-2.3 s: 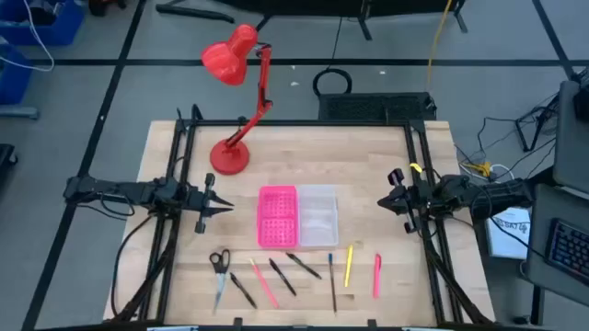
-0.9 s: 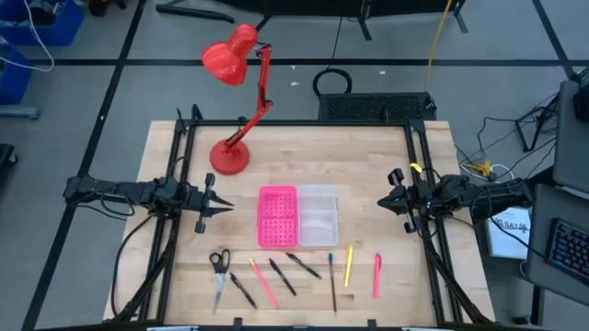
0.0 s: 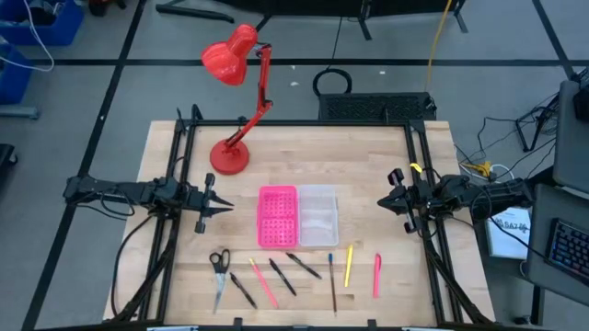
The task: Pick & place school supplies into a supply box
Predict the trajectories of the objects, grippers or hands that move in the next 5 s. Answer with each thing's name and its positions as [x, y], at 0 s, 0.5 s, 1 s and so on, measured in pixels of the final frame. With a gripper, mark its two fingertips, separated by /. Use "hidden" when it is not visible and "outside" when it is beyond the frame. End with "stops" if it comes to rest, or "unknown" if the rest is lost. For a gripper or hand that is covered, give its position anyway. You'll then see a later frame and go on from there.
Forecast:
robot's left gripper: [234, 206]/[233, 210] [234, 206]/[233, 210] [234, 206]/[233, 210] [234, 206]/[233, 210] [234, 206]/[233, 210] [229, 207]/[227, 211] [233, 191]/[233, 193] [234, 214]/[236, 215] [217, 249]/[221, 249] [214, 254]/[227, 255] [212, 255]/[226, 257]

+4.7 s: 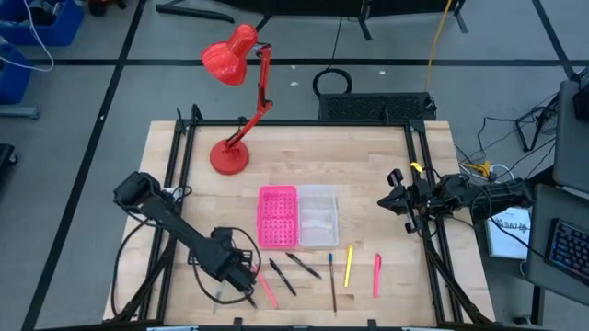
black-handled scissors: [219, 277] [221, 277] [222, 276] [223, 276] [223, 275] [223, 275] [223, 261] [256, 245] [312, 211] [315, 211] [310, 211]
robot's left gripper: [212, 254]/[227, 256] [211, 254]/[224, 257] [212, 255]/[224, 258] [218, 261]/[228, 263] [228, 255]/[232, 258] [230, 252]/[233, 254] [230, 239]/[231, 240] [255, 228]/[256, 228] [318, 194]/[319, 194] [322, 193]/[323, 194] [315, 196]/[316, 196]

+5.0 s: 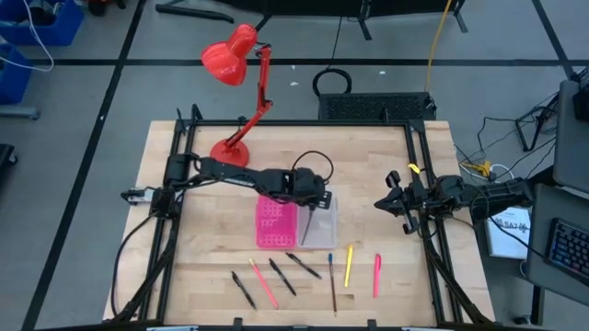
robot's left gripper: [315, 196]/[316, 196] [311, 193]/[312, 194] [310, 192]/[318, 195] [295, 175]/[297, 178] [242, 182]/[242, 182] [235, 194]/[235, 195] [224, 200]/[224, 201] [232, 192]/[232, 193] [230, 184]/[231, 187] stops
robot's right gripper: [373, 206]/[373, 206] [373, 206]/[373, 206] [373, 206]/[373, 206] [373, 206]/[373, 206] [373, 206]/[373, 206] [373, 206]/[373, 206] [371, 207]/[371, 207] [375, 193]/[375, 193] [342, 202]/[342, 202] [341, 267]/[341, 267] [362, 273]/[362, 273]

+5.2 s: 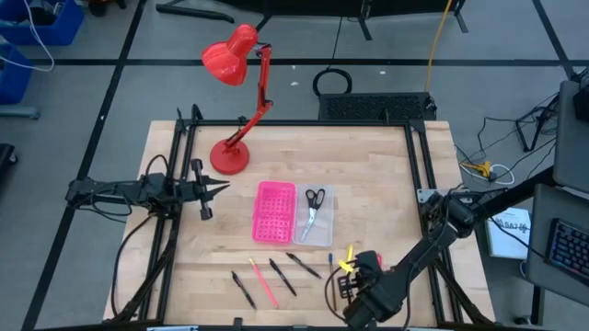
pink marker: [376, 276] [376, 276] hidden [377, 276] [373, 278] [357, 257] [335, 221] [317, 203] [307, 211] stops
robot's right gripper: [367, 275]/[369, 274] [367, 277]/[379, 276] [374, 283]/[384, 282] [382, 287]/[388, 285] [382, 287]/[383, 287] [371, 266]/[372, 265] [338, 238]/[339, 238] [313, 215]/[314, 215] [303, 224]/[304, 224] stops

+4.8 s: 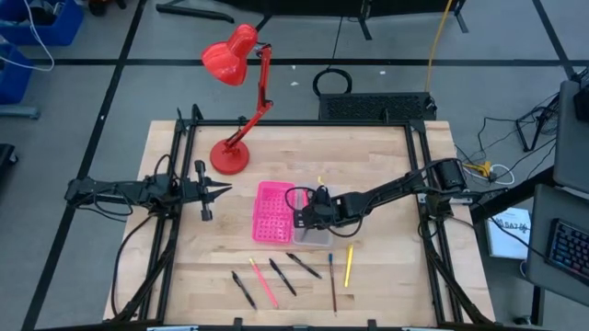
robot's right gripper: [303, 222]/[305, 222] [302, 222]/[305, 222] [306, 211]/[309, 211] [360, 215]/[360, 215] [352, 272]/[352, 272] [351, 280]/[351, 280] [347, 279]/[347, 279] [350, 277]/[354, 277] [342, 268]/[353, 267] [348, 282]/[355, 280] [355, 281]/[356, 281]

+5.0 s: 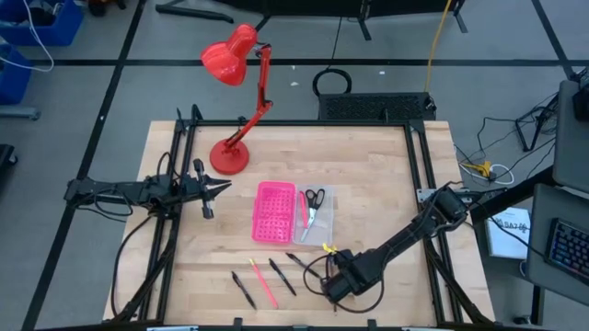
yellow marker: [340, 266] [352, 255] [335, 220] [319, 216] [304, 213] stops
robot's left gripper: [231, 181]/[232, 184] [231, 181]/[232, 184] [231, 181]/[232, 184] [231, 181]/[232, 184] [231, 181]/[232, 184] [231, 181]/[232, 184] [229, 177]/[229, 180] [229, 177]/[229, 180] [232, 183]/[233, 185] [239, 201]/[239, 203] [255, 227]/[255, 230]
robot's right gripper: [355, 281]/[356, 281] [357, 274]/[358, 273] [335, 239]/[336, 239] [311, 231]/[312, 231] [304, 228]/[306, 228] [303, 220]/[310, 218] [319, 198]/[320, 195] [349, 192]/[349, 192] [360, 194]/[360, 194] [361, 191]/[361, 191] [363, 197]/[363, 197]

